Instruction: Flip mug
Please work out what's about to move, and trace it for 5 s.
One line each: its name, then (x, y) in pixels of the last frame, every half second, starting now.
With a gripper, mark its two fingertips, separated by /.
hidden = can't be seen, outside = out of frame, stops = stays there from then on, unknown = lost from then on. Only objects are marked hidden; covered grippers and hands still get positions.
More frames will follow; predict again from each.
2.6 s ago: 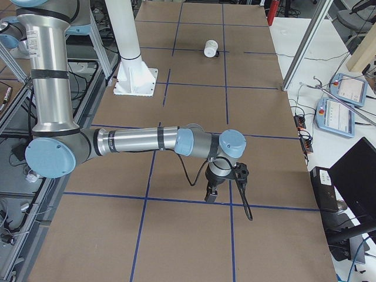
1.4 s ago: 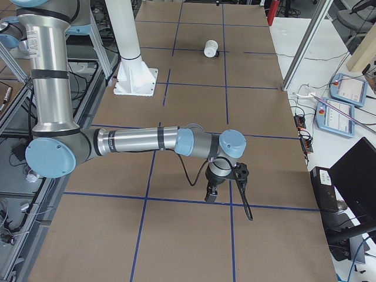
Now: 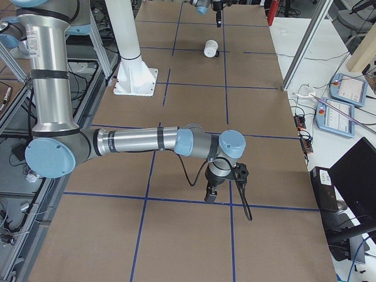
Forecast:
right gripper: (219, 28)/(219, 25) (217, 34)/(219, 31) (216, 40)/(219, 37) (215, 43)/(219, 40) (215, 44)/(218, 42) (214, 45)/(217, 43) (214, 44)/(215, 43) (213, 41)/(214, 40) (213, 39)/(214, 38) (215, 45)/(216, 43) (217, 50)/(217, 49)

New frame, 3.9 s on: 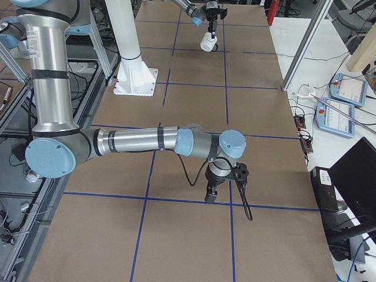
white mug with black handle: (209, 42) (211, 47) (214, 52) (216, 57) (214, 64) (210, 70) (207, 75) (206, 78) stops
right gripper: (213, 39)/(213, 38) (215, 44)/(215, 43) (217, 49)/(217, 48) (219, 55)/(219, 53) (216, 63)/(216, 61) (213, 71)/(213, 69) (210, 77)/(210, 75) (208, 80)/(208, 78) (206, 83)/(206, 80) (207, 85)/(206, 80) (209, 78)/(208, 73)

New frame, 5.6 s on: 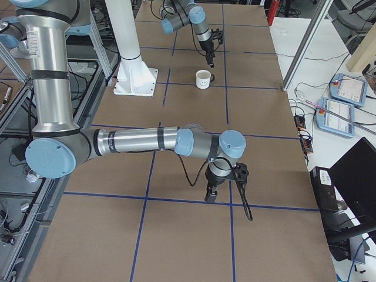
right gripper: (212, 68)/(211, 64) (219, 55)/(217, 52) (223, 38)/(222, 35) (227, 21)/(226, 19) (230, 8)/(229, 5) outside outside outside outside outside outside

